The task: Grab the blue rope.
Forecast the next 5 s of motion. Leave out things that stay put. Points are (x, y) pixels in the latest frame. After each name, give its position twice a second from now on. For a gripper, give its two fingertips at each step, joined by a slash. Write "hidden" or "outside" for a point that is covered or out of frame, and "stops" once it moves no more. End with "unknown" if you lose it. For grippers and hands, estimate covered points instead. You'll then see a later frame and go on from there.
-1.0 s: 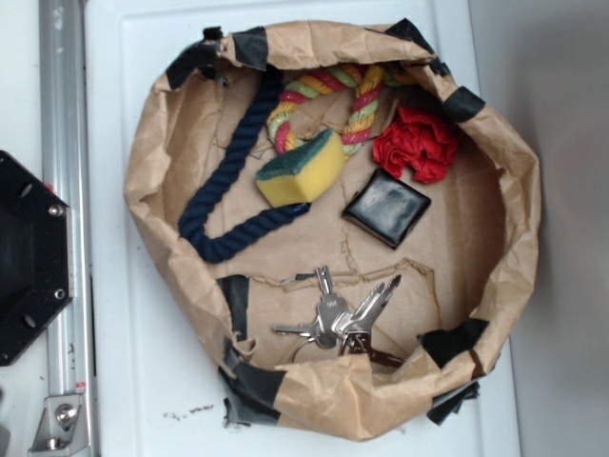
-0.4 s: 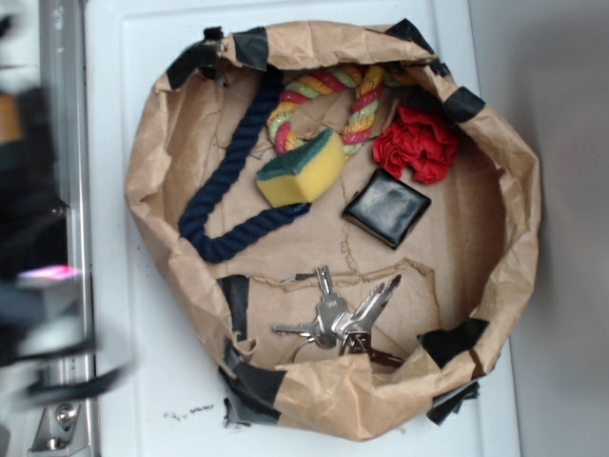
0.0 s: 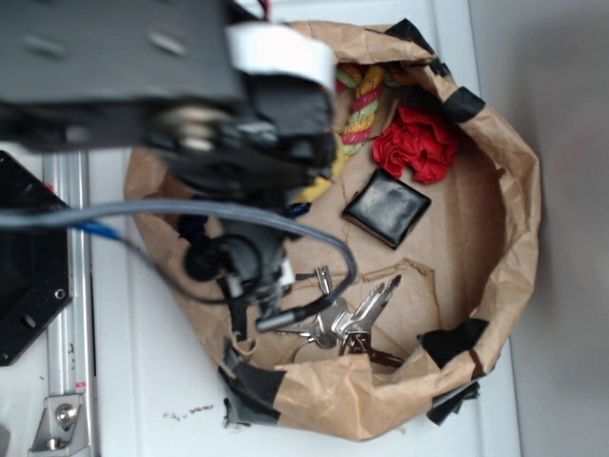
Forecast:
yellow and green sponge: (301, 169) (301, 169) (301, 169) (301, 169) (301, 169) (301, 169) (301, 169) (301, 169) (301, 169) (320, 167) (339, 165)
black robot gripper: (266, 307)/(262, 129) (262, 320)/(260, 152) (263, 340)/(271, 181) (260, 337)/(269, 177) (249, 319)/(249, 148) (275, 269)/(268, 108) (271, 275)/(259, 113) (259, 295)/(245, 129) (263, 316)/(238, 143) (277, 305)/(251, 134) (292, 295)/(263, 125)

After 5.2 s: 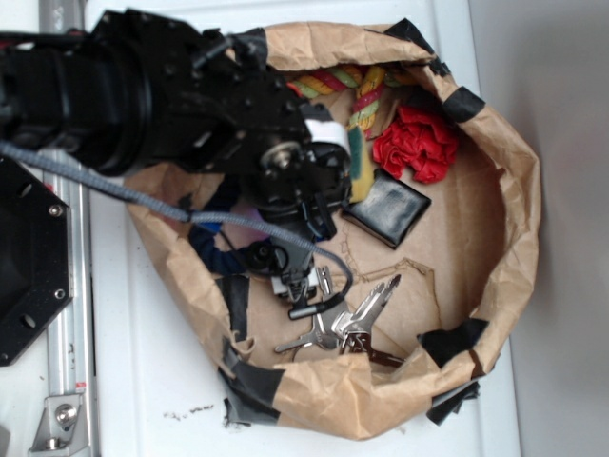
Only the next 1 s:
yellow and green sponge: (346, 165) (361, 161) (368, 166)
black robot gripper: (298, 290)/(268, 122) (307, 272)/(284, 146) (302, 249)/(289, 183)

